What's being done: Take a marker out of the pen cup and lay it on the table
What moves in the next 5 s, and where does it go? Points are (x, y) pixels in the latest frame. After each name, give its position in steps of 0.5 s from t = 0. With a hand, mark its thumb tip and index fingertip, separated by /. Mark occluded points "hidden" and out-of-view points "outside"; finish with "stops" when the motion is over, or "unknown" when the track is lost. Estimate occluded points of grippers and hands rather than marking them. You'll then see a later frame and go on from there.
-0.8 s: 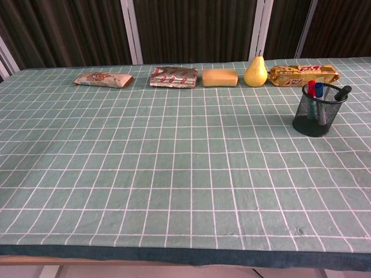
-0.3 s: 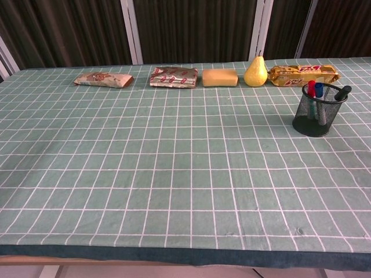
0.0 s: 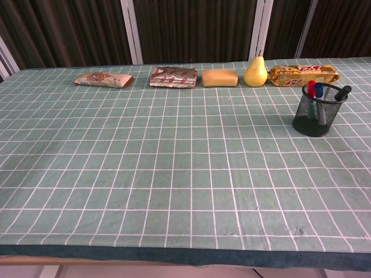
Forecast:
white marker with black cap: (329, 107) (329, 107) (329, 107) (329, 107) (329, 107) (328, 107) (327, 107) (329, 105) (330, 85) (308, 96) (289, 106)
black and grey robot hand: outside outside (359, 92)/(355, 78) (356, 93)/(353, 81) (352, 93)/(349, 84) (348, 93)/(346, 86) (343, 94)/(340, 89) (346, 93)/(343, 86) (347, 68)/(345, 62) (320, 81)/(317, 75) (296, 94)/(292, 88)

